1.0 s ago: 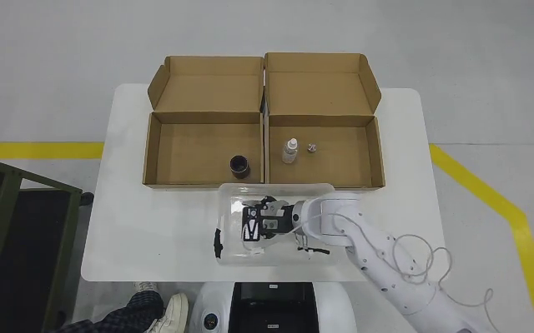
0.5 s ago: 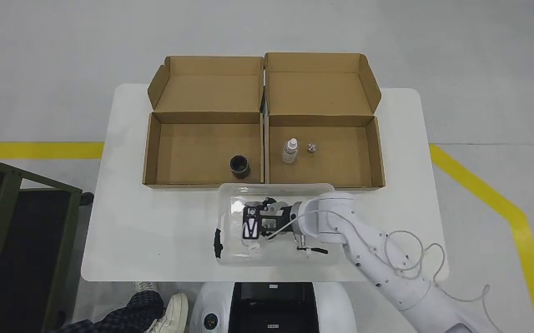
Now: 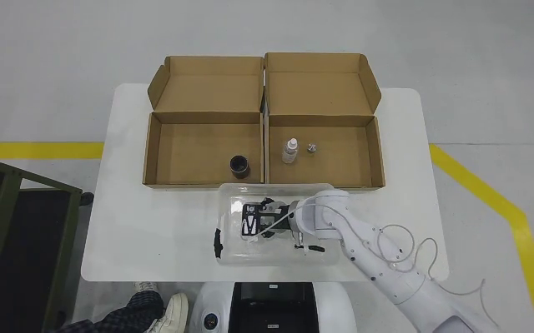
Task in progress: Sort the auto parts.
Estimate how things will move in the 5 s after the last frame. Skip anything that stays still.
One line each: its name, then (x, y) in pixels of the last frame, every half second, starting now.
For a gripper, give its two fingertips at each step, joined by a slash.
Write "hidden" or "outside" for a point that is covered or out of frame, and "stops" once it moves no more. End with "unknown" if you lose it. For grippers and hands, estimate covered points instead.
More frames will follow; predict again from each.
silver metal cylinder: hidden hidden hidden hidden (240, 187) (244, 167) (247, 148) (242, 146) (234, 149) (226, 151) hidden
robot's right gripper: (247, 233)/(248, 207) (243, 227)/(244, 213) (240, 227)/(240, 212) (234, 222)/(234, 206) (232, 195)/(233, 177) (223, 169)/(227, 149) (235, 157)/(241, 134) (240, 159)/(247, 136) (239, 162)/(245, 139) (221, 161)/(224, 142) (208, 164)/(210, 149)

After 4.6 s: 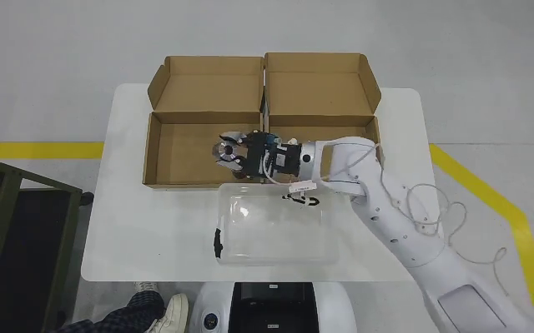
silver metal cylinder: (224, 152) hidden hidden hidden (212, 166) stops
robot's right gripper: (218, 161)/(220, 143) (208, 162)/(210, 147) (203, 166)/(205, 153) (204, 171)/(206, 159) (205, 173)/(206, 160) (204, 174)/(207, 156) (192, 163)/(195, 141) (204, 155)/(211, 122) (255, 168)/(284, 110) (305, 186)/(348, 135) (346, 194)/(398, 154)

